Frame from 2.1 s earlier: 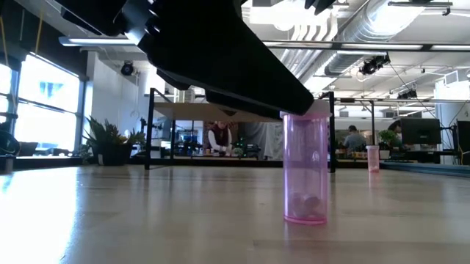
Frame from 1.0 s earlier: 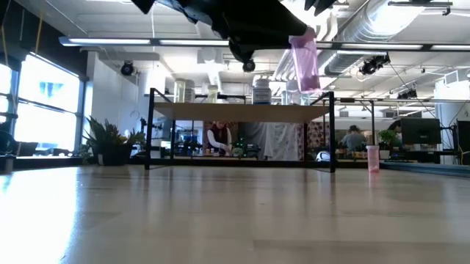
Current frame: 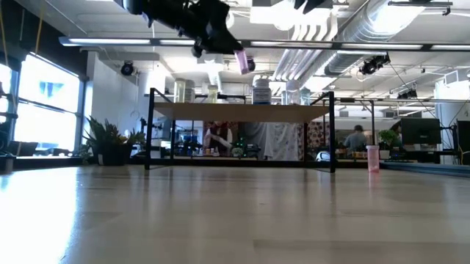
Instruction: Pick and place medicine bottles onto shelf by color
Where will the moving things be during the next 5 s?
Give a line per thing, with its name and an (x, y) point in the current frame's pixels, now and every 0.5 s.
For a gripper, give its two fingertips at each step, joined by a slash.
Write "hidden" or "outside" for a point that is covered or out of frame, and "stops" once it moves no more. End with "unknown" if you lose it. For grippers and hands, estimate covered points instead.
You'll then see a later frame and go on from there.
purple pill bottle: (242, 61) (228, 73) (234, 90) (236, 95) stops
robot's left gripper: (239, 51)/(242, 48) (224, 61)/(228, 60) (232, 83)/(236, 82) (232, 87)/(235, 86) (234, 89)/(238, 87) (233, 89)/(239, 88) (229, 73)/(236, 71) (221, 45)/(228, 39) (219, 61)/(225, 55) (225, 63)/(230, 57) (215, 40)/(220, 32)
robot's right gripper: (296, 11)/(303, 15) (298, 20)/(305, 23) (299, 22)/(306, 25) (299, 22)/(306, 25) (299, 22)/(306, 25) (299, 22)/(306, 25) (301, 22)/(307, 25) (331, 39)/(338, 39) (346, 66)/(356, 67) (364, 97)/(375, 98) (368, 123)/(381, 126)

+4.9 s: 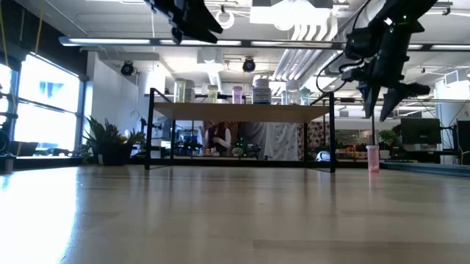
pink pill bottle: (373, 159) (373, 159) (373, 159) (375, 156) (371, 143) (367, 130) (361, 106) (339, 64) (313, 31) (286, 18) (289, 34)
robot's left gripper: (219, 42)/(224, 35) (212, 40)/(217, 33) (211, 41)/(216, 34) (211, 41)/(216, 34) (211, 41)/(216, 34) (210, 41)/(215, 35) stops
robot's right gripper: (367, 119)/(379, 121) (361, 129)/(378, 133) (363, 144)/(379, 148) (367, 155)/(384, 157) (371, 157)/(380, 158) (367, 143)/(375, 144) (357, 106)/(365, 107) (337, 64)/(344, 66) (305, 26)/(311, 31) (290, 14)/(295, 20) (270, 22)/(275, 28)

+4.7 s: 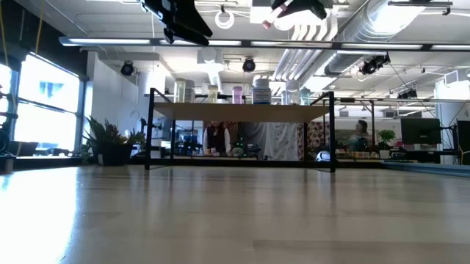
pink pill bottle: (274, 16) (298, 46) (312, 73) (311, 91) (312, 93) stops
robot's left gripper: (209, 45)/(213, 38) (209, 44)/(213, 38) (209, 44)/(213, 38) (209, 45)/(213, 38) (209, 45)/(213, 38) (208, 46)/(211, 39) (208, 46)/(211, 40) (208, 46)/(211, 40) (206, 44)/(210, 37) (184, 43)/(187, 34) (144, 40)/(145, 28)
robot's right gripper: (274, 11)/(278, 17) (289, 39)/(294, 44) (308, 69)/(313, 72) (308, 90)/(313, 92) (308, 91)/(313, 93) (309, 93)/(314, 95) (307, 93)/(314, 95) (299, 80)/(307, 83) (296, 72)/(304, 75) (287, 66)/(295, 70) (251, 36)/(259, 43)

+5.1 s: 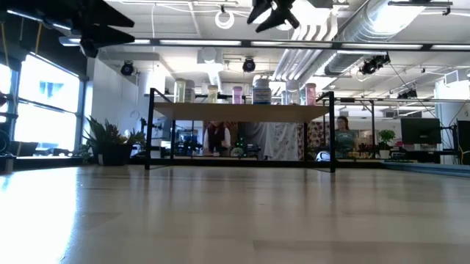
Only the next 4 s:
robot's left gripper: (138, 40)/(139, 28) (132, 68)/(132, 56) (134, 90)/(136, 79) (134, 96)/(136, 86) stops
robot's right gripper: (248, 28)/(256, 35) outside/(278, 5) (311, 15)/(317, 22) (352, 22)/(352, 33) (362, 39)/(362, 52) (361, 90)/(363, 100) (363, 102)/(367, 112) stops

